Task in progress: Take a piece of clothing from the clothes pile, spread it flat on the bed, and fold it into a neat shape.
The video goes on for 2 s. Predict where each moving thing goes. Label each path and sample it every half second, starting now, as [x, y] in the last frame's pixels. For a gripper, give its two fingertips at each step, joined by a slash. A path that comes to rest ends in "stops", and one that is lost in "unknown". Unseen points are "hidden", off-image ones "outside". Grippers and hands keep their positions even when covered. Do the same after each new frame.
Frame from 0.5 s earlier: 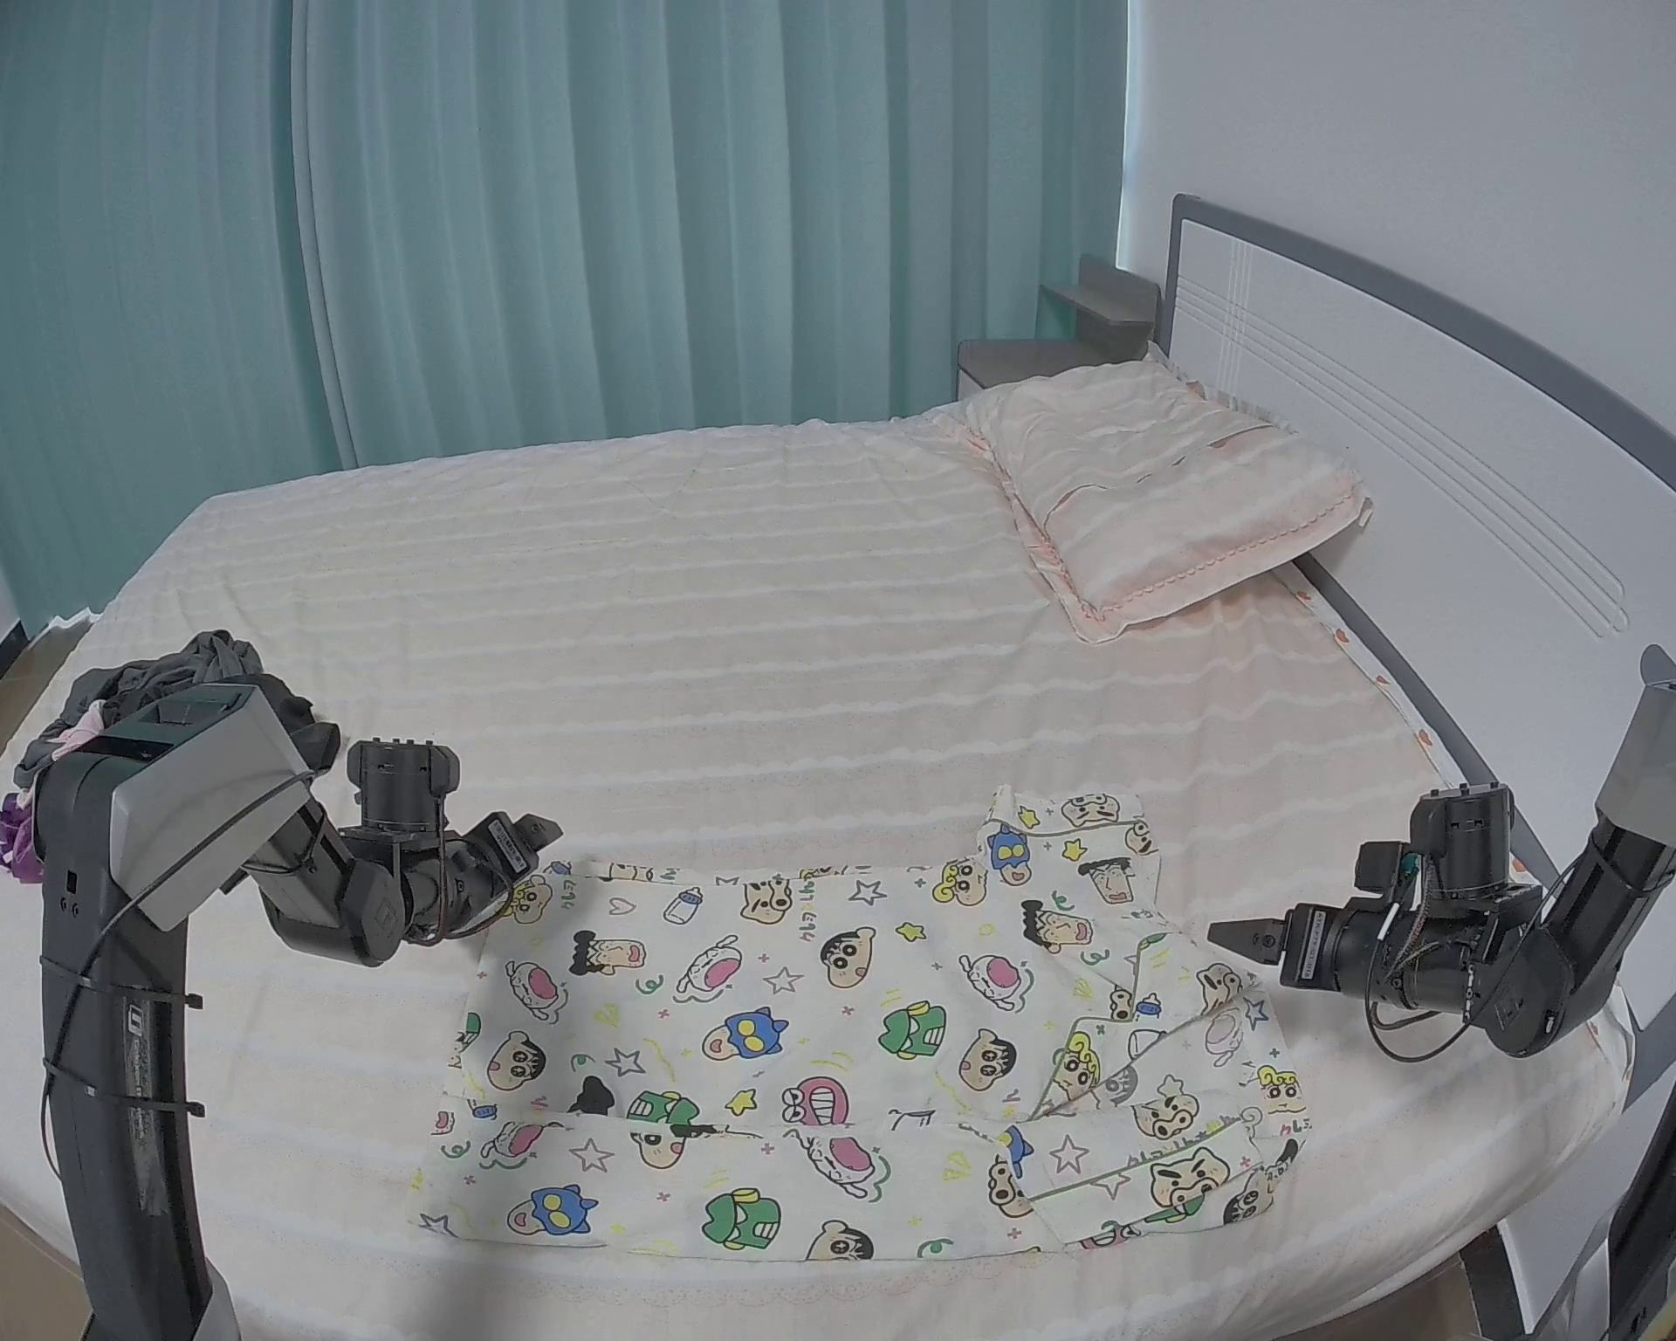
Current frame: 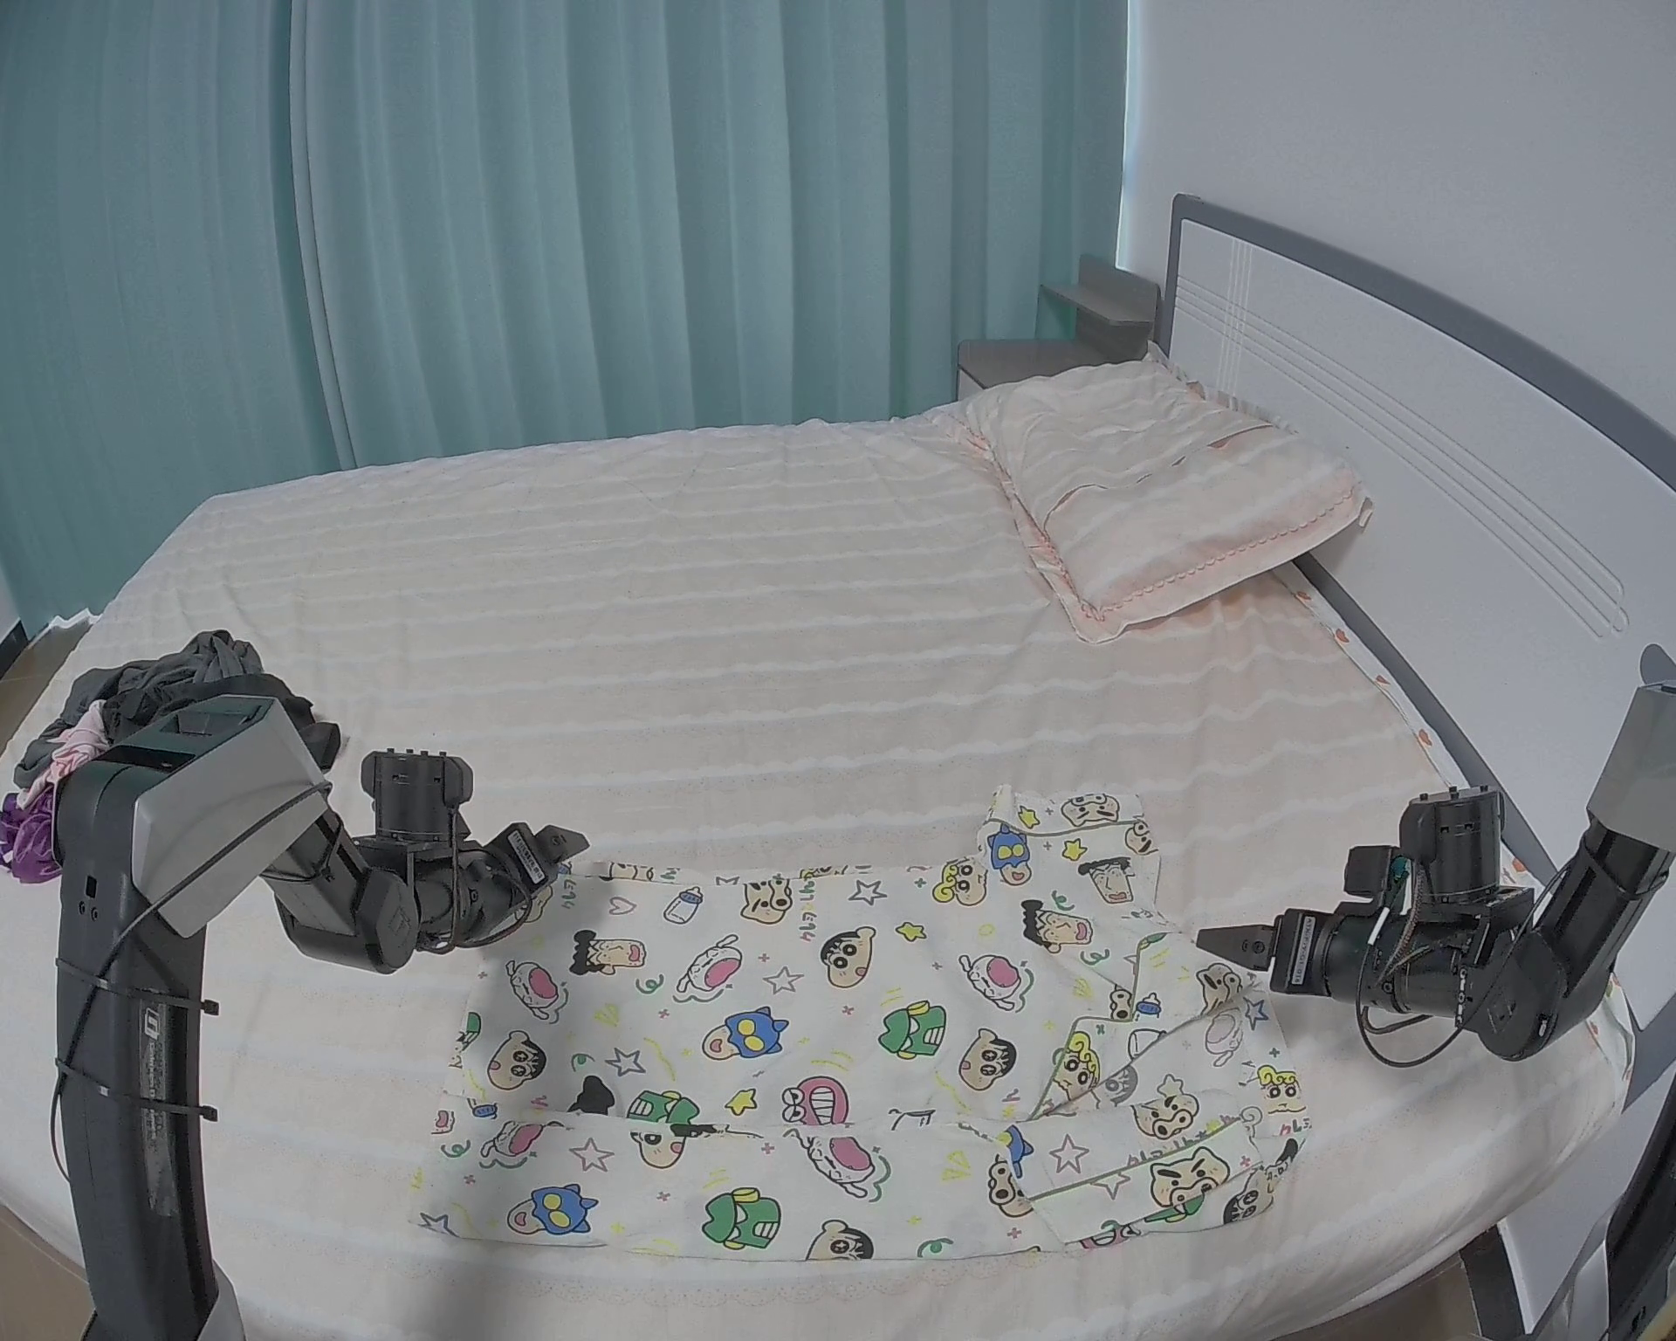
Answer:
robot's left gripper: [510, 905]/[584, 848] [547, 885]/[554, 880] [543, 876]/[546, 873] stops
robot's right gripper: [1204, 936]/[1290, 948] [1199, 847]/[1282, 871] [1132, 783]/[1213, 822] [1094, 812]/[1178, 848] [1114, 838]/[1122, 842]

